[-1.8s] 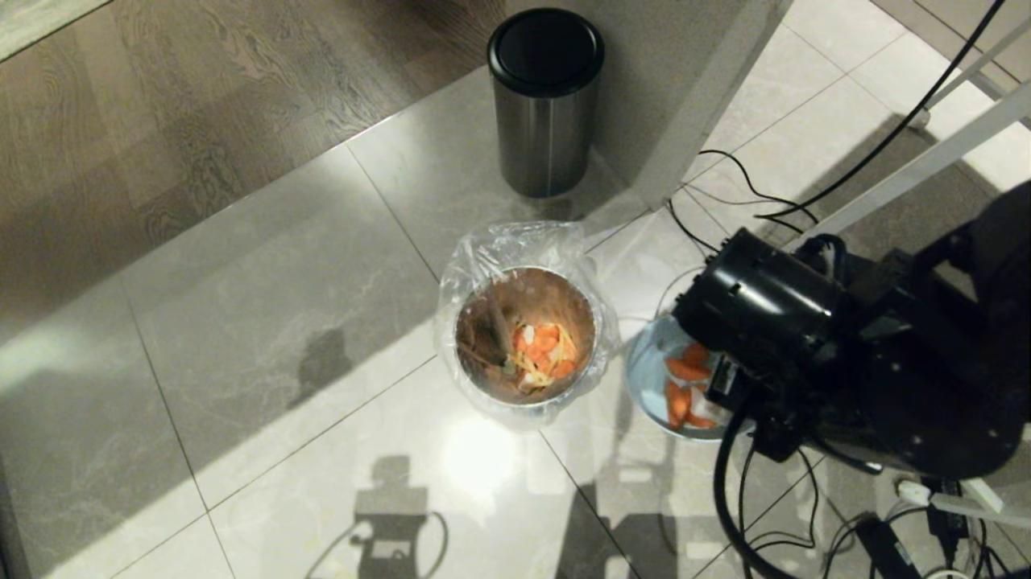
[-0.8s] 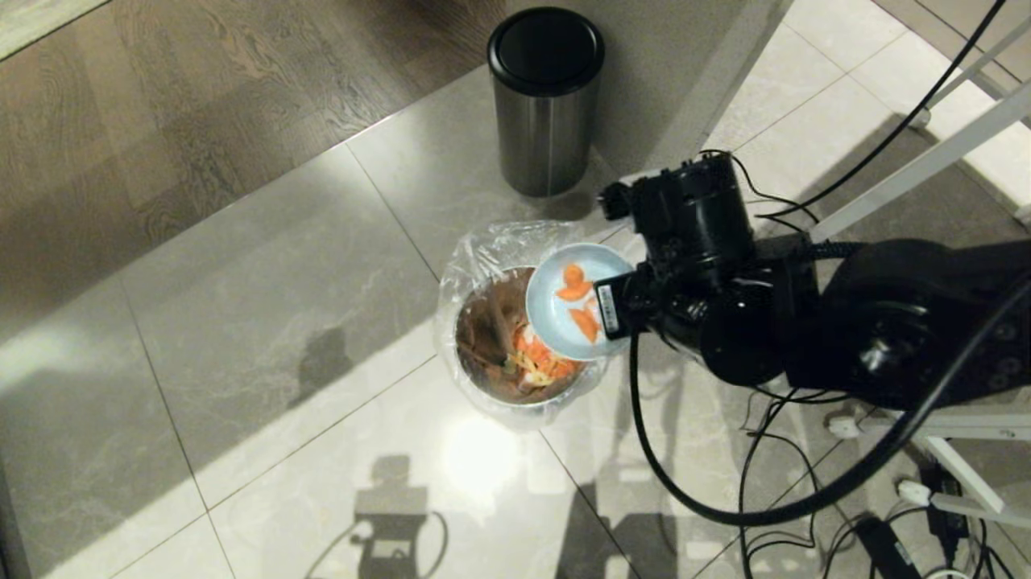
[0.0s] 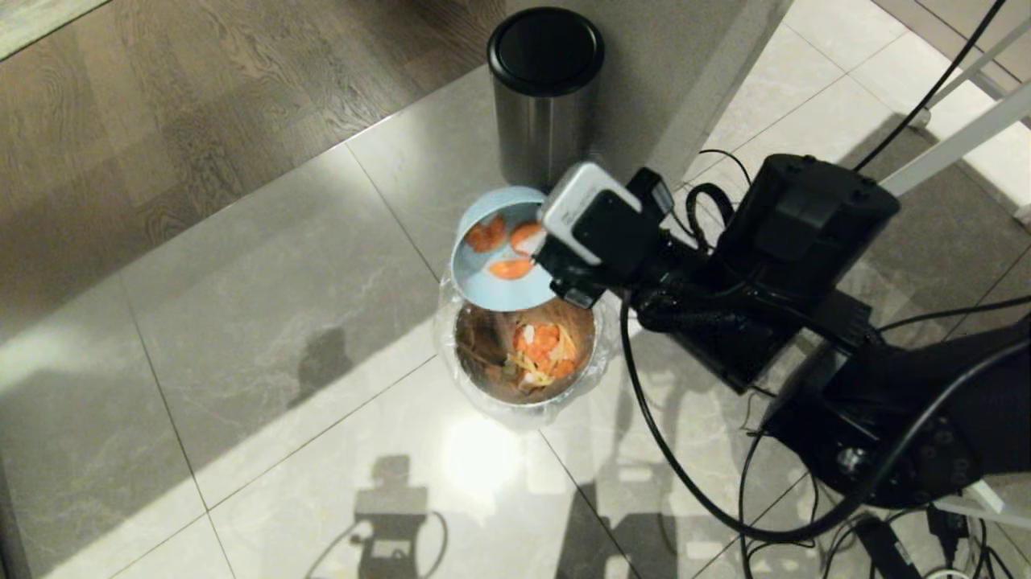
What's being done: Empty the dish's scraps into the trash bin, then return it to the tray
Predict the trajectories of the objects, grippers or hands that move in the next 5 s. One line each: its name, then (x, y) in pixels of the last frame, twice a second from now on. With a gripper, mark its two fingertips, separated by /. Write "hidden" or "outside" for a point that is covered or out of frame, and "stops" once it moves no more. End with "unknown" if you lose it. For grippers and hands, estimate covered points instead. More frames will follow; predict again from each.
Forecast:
light blue bowl: (511, 249) (512, 271) (517, 279) (512, 293) (520, 299) (520, 295) (506, 292) (491, 290) (481, 271) (472, 244) (468, 220)
orange carrot scraps: (507, 248) (511, 270) (518, 277) (519, 295) (530, 324) (537, 338) (536, 345) stops
robot's right gripper: (537, 198)/(540, 194) (496, 232)/(497, 227) (523, 227)/(524, 222) (499, 254)/(499, 249) (518, 247)/(518, 243) (523, 249)/(523, 245) (506, 240)/(507, 235) (484, 224)/(485, 219) (479, 226)/(479, 221) (473, 184)/(474, 178) (466, 164)/(467, 158)

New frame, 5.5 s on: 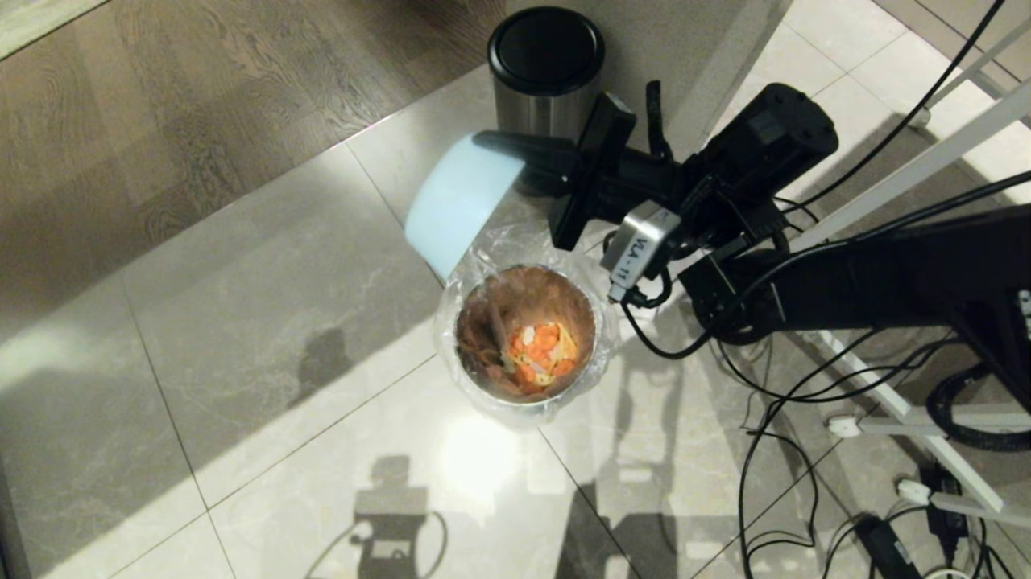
light blue bowl: (464, 204) (479, 172) (554, 231) (632, 298) (711, 382) (790, 470) (867, 549) (930, 565) (952, 568) (967, 569) (968, 569)
robot's right gripper: (469, 142)/(471, 136) (492, 110)/(494, 104) (565, 219)/(567, 216) (658, 309)/(661, 309) (759, 362)/(763, 363) (838, 459)/(843, 460) (913, 571)/(917, 571) outside outside outside outside

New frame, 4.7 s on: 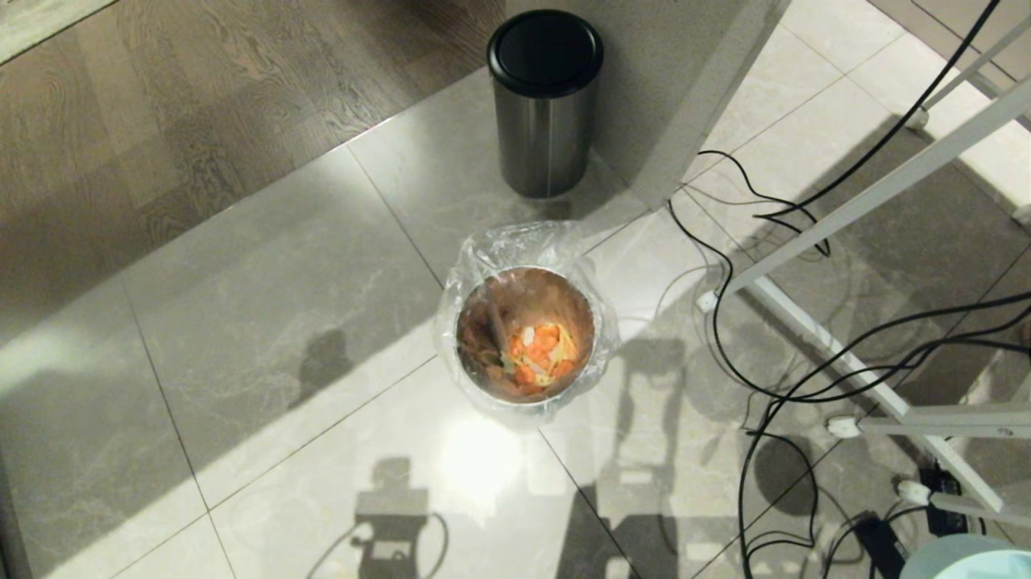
light blue bowl: (968, 569) (968, 569) (966, 571) (988, 569) stops
orange carrot scraps: (535, 352) (535, 352) (535, 352) (535, 352) (535, 352) (535, 352) (535, 352) (535, 352) (535, 356) (535, 362) (535, 379)

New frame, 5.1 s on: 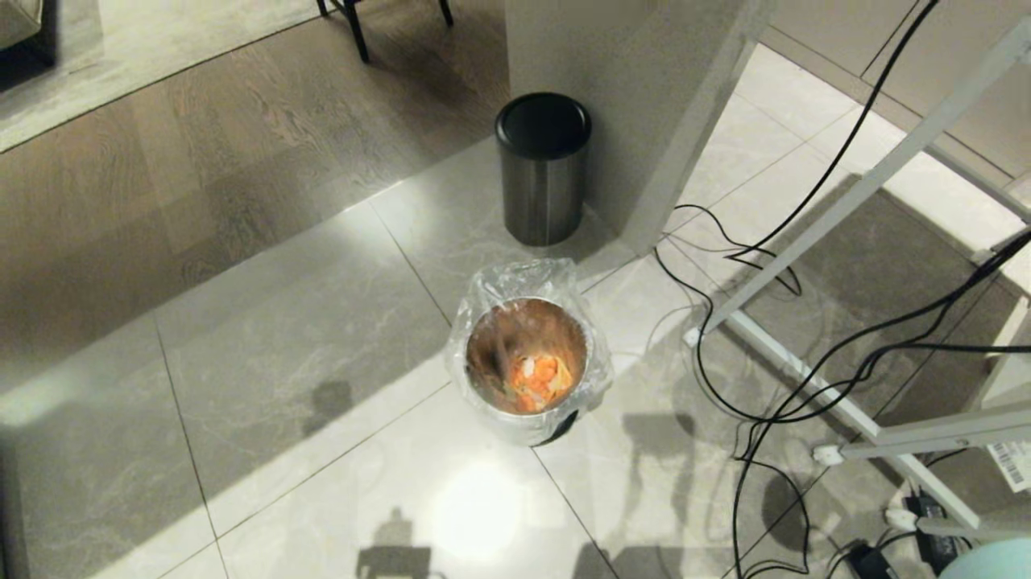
orange carrot scraps: (535, 381) (536, 399) (536, 418) (533, 438) (533, 452) (534, 453) (535, 455) (535, 455) (535, 455) (535, 455) (551, 455)

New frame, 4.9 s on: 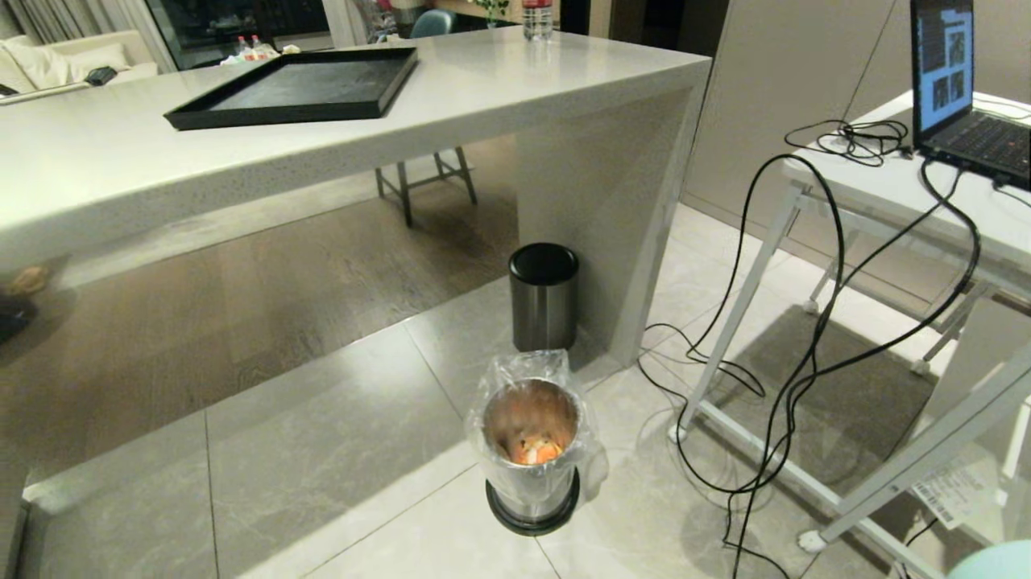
orange carrot scraps: (538, 454) (639, 466) (747, 503) (761, 508) (763, 510) (779, 554) hidden hidden hidden hidden hidden

